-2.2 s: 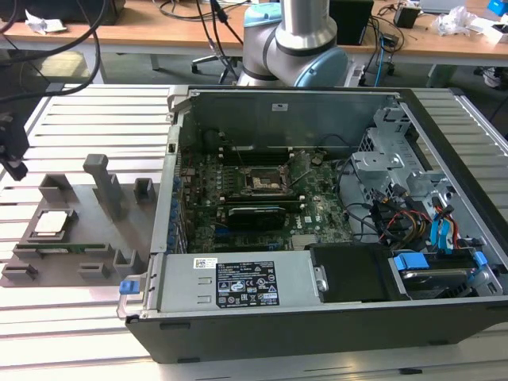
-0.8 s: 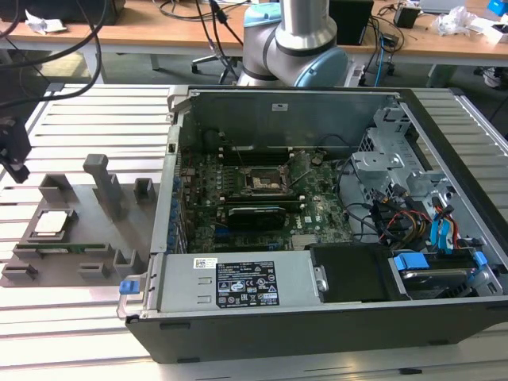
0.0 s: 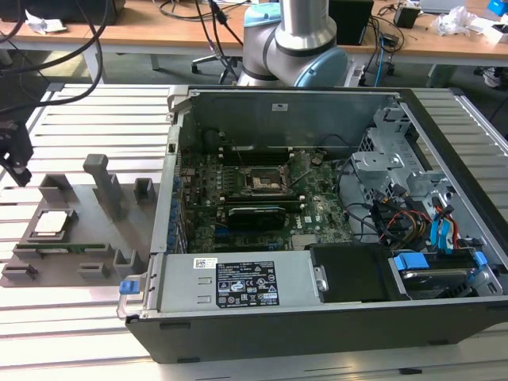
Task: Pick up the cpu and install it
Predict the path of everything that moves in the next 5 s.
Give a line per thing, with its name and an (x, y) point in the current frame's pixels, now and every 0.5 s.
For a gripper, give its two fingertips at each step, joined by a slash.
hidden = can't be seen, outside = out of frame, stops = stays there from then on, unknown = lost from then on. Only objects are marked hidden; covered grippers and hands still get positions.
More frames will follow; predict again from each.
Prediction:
gripper: (28, 185)/outside (29, 187)/outside (30, 188)/outside (31, 189)/outside (32, 190)/outside (33, 191)/outside (33, 192)/(0, 192) (34, 193)/(1, 193) stops

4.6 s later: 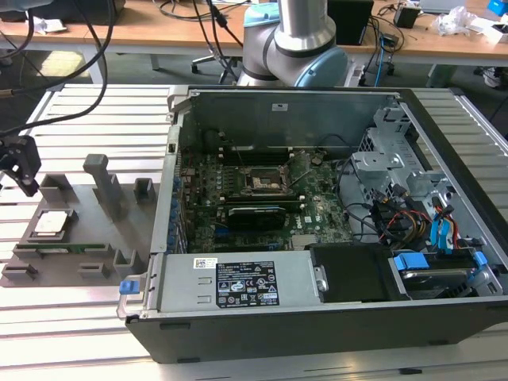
gripper: (36, 195)/(3, 195) (37, 196)/(4, 196) (37, 197)/(5, 197) (39, 199)/(6, 199) (40, 202)/(8, 201) (42, 204)/(10, 203) (44, 206)/(12, 206) (44, 207)/(13, 207) (53, 210)/(21, 210) (62, 213)/(31, 215) (66, 217)/(35, 219)

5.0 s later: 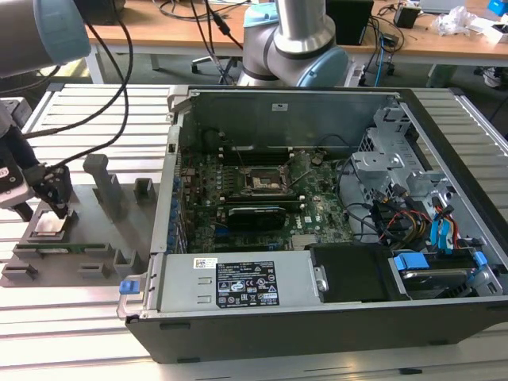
silver square CPU: (51, 223) (51, 223) (51, 223) (51, 222) (51, 222) (50, 221) (45, 216) (42, 211) (38, 206) (35, 203) (33, 200)
gripper: (66, 217)/(35, 219) (69, 222)/(39, 225) (71, 225)/(41, 227) (71, 225)/(41, 227) (69, 225)/(43, 227) (70, 225)/(43, 227) (67, 221)/(39, 223) (63, 216)/(35, 218) (61, 212)/(32, 214) (58, 208)/(29, 211) (56, 205)/(27, 208)

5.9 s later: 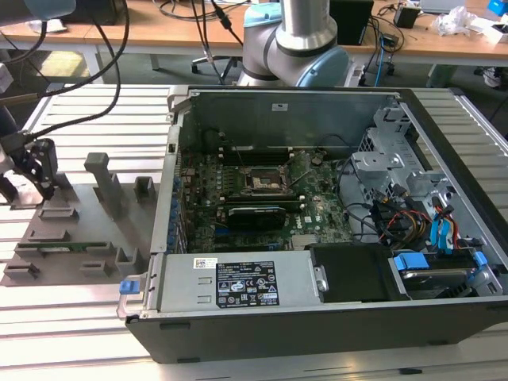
silver square CPU: (28, 194) (26, 193) (25, 191) (24, 189) (22, 188) (20, 184) (17, 179) (14, 174) (11, 169) (7, 163) (4, 158)
gripper: (51, 199)/(22, 201) (50, 196)/(19, 199) (49, 195)/(18, 197) (48, 194)/(17, 196) (47, 192)/(16, 195) (46, 190)/(14, 193) (42, 185)/(10, 188) (38, 179)/(6, 182) (35, 175)/(2, 178) (33, 172)/outside (30, 168)/outside

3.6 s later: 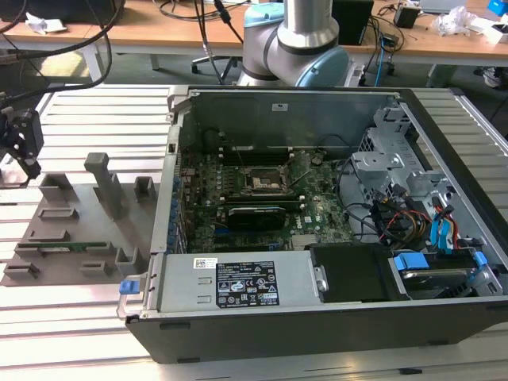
silver square CPU: (14, 173) (10, 168) (7, 162) (3, 157) (1, 152) hidden hidden hidden hidden hidden (8, 133)
gripper: (37, 178)/(5, 181) (35, 175)/(2, 177) (32, 171)/outside (29, 167)/outside (23, 158)/outside (19, 149)/outside (13, 140)/outside (13, 140)/outside (13, 140)/outside (23, 140)/outside (30, 140)/outside

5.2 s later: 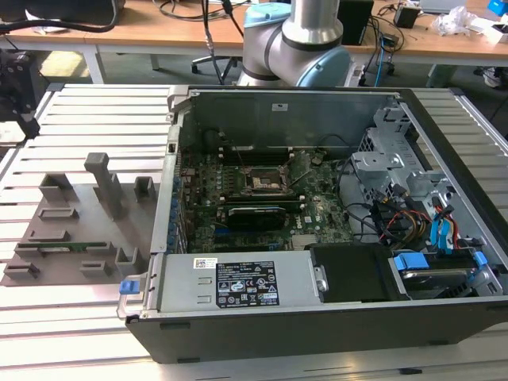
silver square CPU: (8, 133) (21, 133) (33, 133) (46, 133) (56, 133) (65, 133) (75, 133) (87, 133) (100, 133) (113, 133) (121, 133)
gripper: (34, 140)/outside (46, 139)/(9, 142) (57, 139)/(21, 142) (70, 139)/(34, 141) (79, 139)/(44, 141) (91, 139)/(56, 141) (99, 139)/(64, 141) (107, 139)/(72, 141) (127, 138)/(92, 141) (134, 138)/(99, 141) (141, 138)/(107, 140)

